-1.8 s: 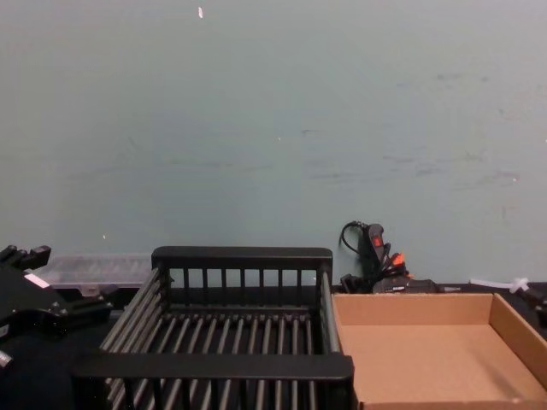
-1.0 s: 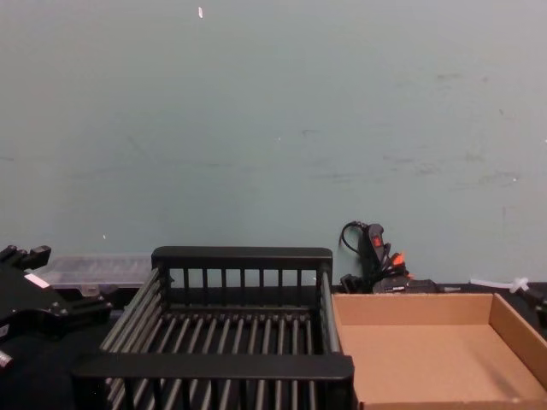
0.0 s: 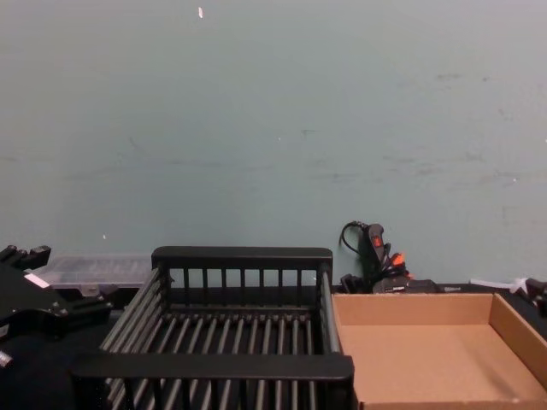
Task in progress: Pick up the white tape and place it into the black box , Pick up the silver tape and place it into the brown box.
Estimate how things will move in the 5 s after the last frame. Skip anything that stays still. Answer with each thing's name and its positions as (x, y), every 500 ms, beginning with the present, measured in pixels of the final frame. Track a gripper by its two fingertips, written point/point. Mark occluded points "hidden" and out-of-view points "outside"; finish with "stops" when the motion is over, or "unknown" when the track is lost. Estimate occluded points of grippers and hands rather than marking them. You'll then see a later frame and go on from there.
robot's right gripper: (531, 277)/outside (532, 267)/outside (538, 296)/outside (544, 337)/outside outside outside outside outside outside outside outside

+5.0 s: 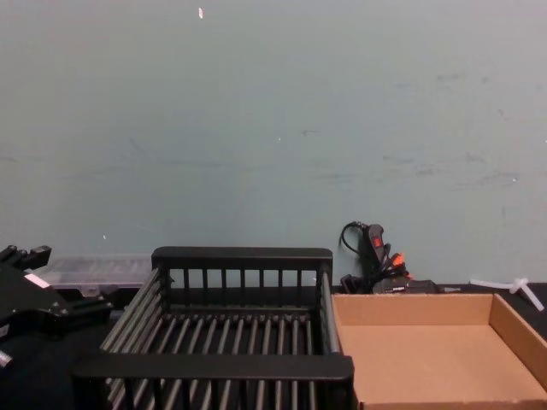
silver tape roll: hidden hidden hidden hidden (531, 408) (532, 379) (517, 321) (491, 300) (465, 278) (459, 296) (454, 314)
robot's right gripper: outside outside outside outside outside outside (529, 293)/(541, 290) (502, 259)/(514, 255) (481, 255)/(492, 251) (466, 283)/(477, 278) (465, 292)/(477, 288)

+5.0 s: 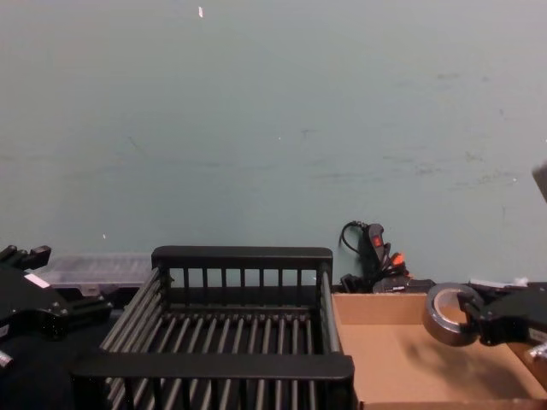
silver tape roll: (454, 314) (453, 325) (452, 334) stops
robot's right gripper: (465, 292)/(477, 288) (455, 294)/(483, 284) (443, 299)/(496, 279) (441, 300)/(499, 278) (445, 286)/(504, 267) (448, 288)/(509, 268) (454, 334)/(517, 310) (461, 397)/(525, 367) outside outside outside

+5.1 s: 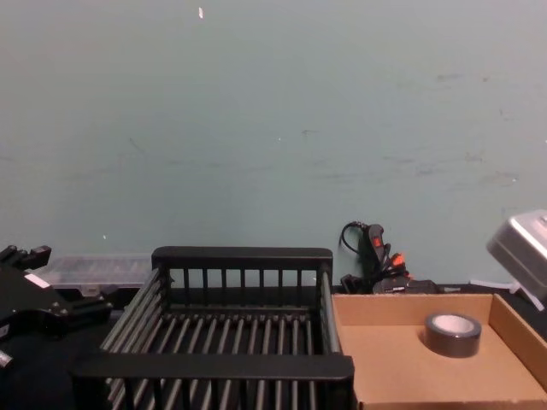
white tape roll: hidden hidden hidden hidden hidden hidden hidden hidden (402, 395) (392, 318) (368, 266)
robot's right gripper: outside outside outside outside outside outside outside outside (439, 362)/(446, 358) (432, 269)/(439, 266) (403, 219)/(410, 217)

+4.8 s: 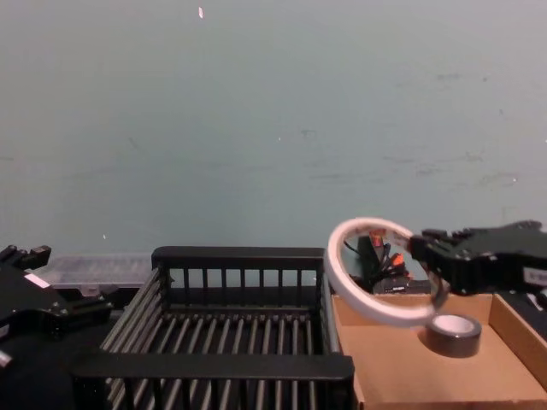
white tape roll: (386, 272) (341, 257) (296, 243) (259, 269) (251, 290) (258, 296) (271, 298) stops
robot's right gripper: (417, 236)/(424, 234) (381, 207)/(388, 204) (327, 207)/(334, 203) (289, 232)/(295, 228) (277, 257)/(283, 253) (277, 257)/(285, 251) (262, 264)/(294, 242) (252, 272)/(305, 235) (251, 272)/(305, 234) (282, 241)/(339, 205) (387, 223)/(448, 188)

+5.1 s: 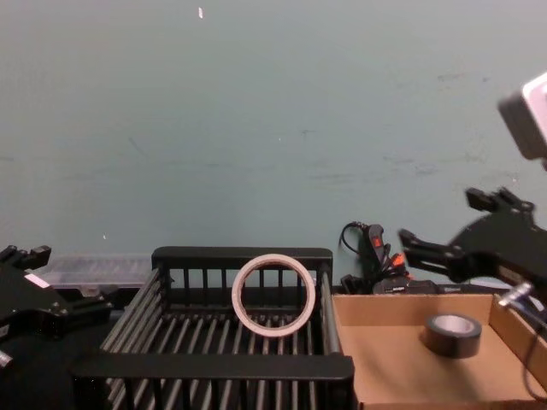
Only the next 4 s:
white tape roll: (273, 295) (273, 295) (273, 295) (272, 319) (272, 327) stops
robot's right gripper: (406, 228)/(469, 192) (470, 278)/(535, 245) (479, 301)/(544, 269) stops

